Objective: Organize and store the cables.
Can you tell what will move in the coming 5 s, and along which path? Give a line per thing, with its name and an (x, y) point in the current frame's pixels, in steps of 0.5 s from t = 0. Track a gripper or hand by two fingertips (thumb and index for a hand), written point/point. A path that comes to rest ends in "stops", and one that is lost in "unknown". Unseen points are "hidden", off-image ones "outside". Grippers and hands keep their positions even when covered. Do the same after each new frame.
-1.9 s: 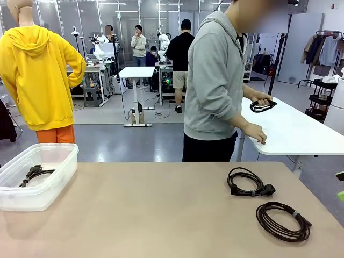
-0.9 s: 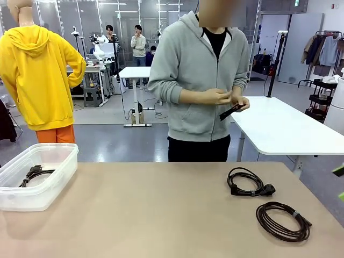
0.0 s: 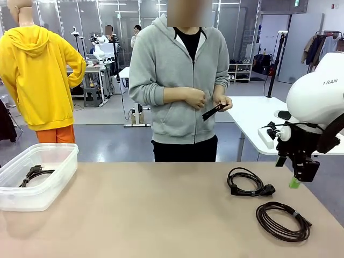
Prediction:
black coiled power cord with large plug: (249, 182) (249, 182) (249, 182) (249, 182) (249, 182) (249, 182) (250, 182) (252, 180) (251, 168) (251, 166) (230, 164)
small black coiled cable: (214, 112) (206, 110) (201, 110) (201, 110) (205, 111) (211, 108) (217, 106) (222, 105) (224, 106) (223, 105) hidden
hand on the left: (205, 96)/(206, 101) (198, 97)/(199, 101) (198, 100)/(200, 103) (202, 100)/(205, 104) (207, 101)/(209, 105) (214, 101)/(218, 106) (222, 98)/(225, 104) (228, 98)/(230, 104) stops
hand on the right: (223, 103)/(223, 108) (214, 102)/(214, 107) (208, 101)/(209, 106) (209, 103)/(210, 107) (213, 104)/(213, 109) (219, 102)/(217, 107) (225, 100)/(224, 105) (231, 101)/(231, 106) (234, 100)/(233, 105) (232, 99)/(231, 104) (232, 98)/(231, 104)
robot's right gripper: (280, 167)/(292, 187) (279, 169)/(292, 189) (263, 176)/(272, 193) (252, 183)/(260, 200) (252, 186)/(258, 202) (250, 189)/(255, 203) (251, 189)/(254, 199) (253, 191)/(254, 194) (252, 174)/(253, 177) stops

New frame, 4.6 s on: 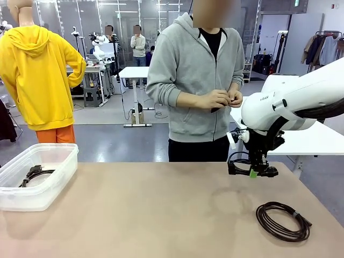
black coiled power cord with large plug: (251, 166) (225, 163) (199, 161) (174, 162) (157, 175) (158, 189) (157, 194) stops
hand on the left: (228, 97)/(231, 102) (228, 97)/(231, 102) (228, 96)/(231, 102) (228, 96)/(231, 102) (228, 96)/(230, 101) (227, 95)/(230, 99) (226, 93)/(229, 96) (223, 91)/(227, 95) (224, 90)/(228, 94) (225, 86)/(229, 89) (228, 82)/(231, 85)
hand on the right: (232, 98)/(231, 104) (232, 98)/(231, 104) (232, 98)/(231, 104) (232, 98)/(231, 104) (232, 98)/(231, 104) (232, 97)/(231, 102) (231, 95)/(230, 101) (231, 94)/(230, 99) (231, 92)/(230, 98) (231, 88)/(230, 93) (232, 84)/(231, 89)
robot's left gripper: outside outside outside outside outside outside outside outside outside (1, 168)/(10, 146) (44, 180)/(55, 159)
robot's right gripper: (252, 174)/(253, 177) (250, 173)/(251, 176) (210, 161)/(212, 164) (174, 169)/(175, 171) (156, 184)/(156, 187) (157, 196)/(156, 201) (157, 188)/(155, 203) (157, 185)/(155, 200) (163, 176)/(160, 191) (192, 153)/(187, 168) (230, 151)/(224, 166)

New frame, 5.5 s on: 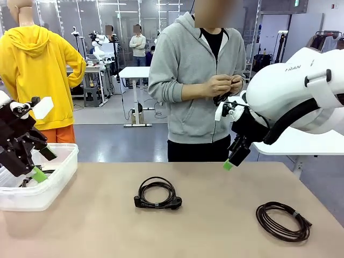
small black coiled cable: (225, 96) (227, 97) (228, 99) (229, 104) (230, 118) (228, 129) (221, 159) (219, 181) (220, 188) stops
hand on the left: (231, 78)/(233, 81) (229, 85)/(231, 88) (227, 92)/(230, 96) (226, 101)/(227, 105) (227, 114)/(222, 124) (221, 126)/(215, 133) (213, 154)/(206, 158) (200, 164)/(194, 169) (183, 157)/(179, 163) (153, 154)/(150, 161) (143, 151)/(141, 159)
hand on the right: (233, 80)/(231, 85) (232, 86)/(231, 91) (232, 92)/(230, 97) (231, 100)/(231, 105) (233, 115)/(236, 117) (228, 119)/(232, 123) (228, 135)/(230, 140) (229, 146)/(230, 150) (224, 148)/(225, 153) (211, 151)/(213, 156) (206, 152)/(208, 157)
robot's left gripper: (44, 179)/(54, 159) (51, 179)/(61, 159) (110, 180)/(113, 164) (132, 194)/(131, 178) (145, 199)/(142, 183) (144, 200)/(142, 183) (156, 211)/(154, 191) (163, 209)/(161, 191) (159, 212)/(158, 195) (159, 215)/(157, 198) (158, 211)/(157, 207)
robot's right gripper: (231, 151)/(225, 167) (235, 149)/(229, 165) (300, 151)/(300, 165) outside outside stops

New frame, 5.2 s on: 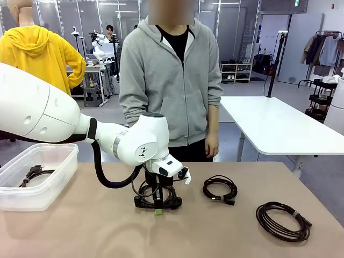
black coiled power cord with large plug: (157, 194) (159, 193) (159, 178) (160, 179) (155, 172) (97, 158) (52, 154) (53, 155) (44, 157) (40, 157) (44, 160)
hand on the left: (145, 150)/(144, 157) (162, 148)/(161, 156) (173, 145)/(171, 152) (166, 146)/(163, 154) (137, 158)/(134, 162) (125, 157)/(123, 162) (126, 155)/(125, 159) (132, 155)/(131, 158) (134, 157)/(132, 161) stops
hand on the right: (207, 153)/(208, 157) (218, 155)/(219, 160) (225, 156)/(225, 161) (223, 158)/(224, 162) (196, 157)/(198, 162) (186, 158)/(188, 162) (187, 159)/(189, 162) (193, 159)/(196, 162) (192, 159)/(195, 162) stops
robot's left gripper: (158, 211)/(158, 205) (159, 208)/(159, 205) (159, 192)/(160, 188) (160, 193)/(160, 189) (154, 186)/(155, 182) (96, 168)/(99, 164) (40, 169)/(44, 165) (50, 170)/(53, 166) (38, 169)/(41, 165) (32, 170)/(35, 166) (40, 173)/(43, 169)

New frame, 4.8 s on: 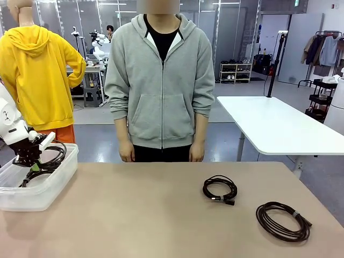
black coiled power cord with large plug: (42, 157) (44, 166) stops
robot's left gripper: (37, 170)/(39, 166) (39, 180)/(46, 172) (38, 178)/(47, 168) (31, 177)/(43, 162) (33, 178)/(45, 164) (33, 178)/(45, 164) (32, 178)/(44, 163) (2, 180)/(13, 164) outside outside outside

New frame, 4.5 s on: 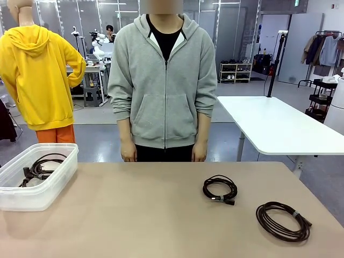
small black coiled cable: (220, 190) (220, 190) (220, 190) (220, 190) (220, 190) (220, 190) (220, 190) (220, 191) (222, 192) (221, 191) (210, 185)
robot's right gripper: outside outside (318, 163)/(330, 180) (254, 169)/(260, 185) (236, 180)/(239, 198) (227, 190)/(228, 209) (222, 195)/(224, 213) (223, 199)/(224, 211) (223, 202)/(223, 205) (223, 202)/(224, 205) (226, 197)/(226, 200)

